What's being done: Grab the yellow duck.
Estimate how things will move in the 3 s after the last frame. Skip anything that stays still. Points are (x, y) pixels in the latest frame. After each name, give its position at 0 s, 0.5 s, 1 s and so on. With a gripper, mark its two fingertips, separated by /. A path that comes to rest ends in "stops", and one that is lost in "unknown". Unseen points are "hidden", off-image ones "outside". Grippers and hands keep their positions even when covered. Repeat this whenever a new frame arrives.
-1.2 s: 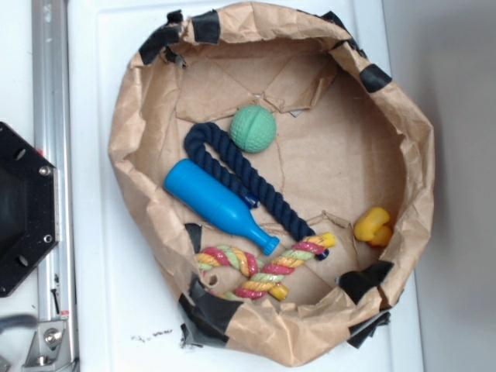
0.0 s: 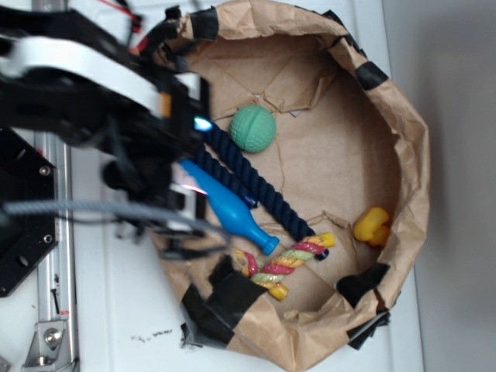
black robot gripper: (186, 112)/(178, 182) (273, 151)/(264, 216) (360, 190)/(350, 250) (374, 207)/(367, 242) (336, 177)/(330, 211) (318, 120)/(312, 159) (322, 88)/(316, 130)

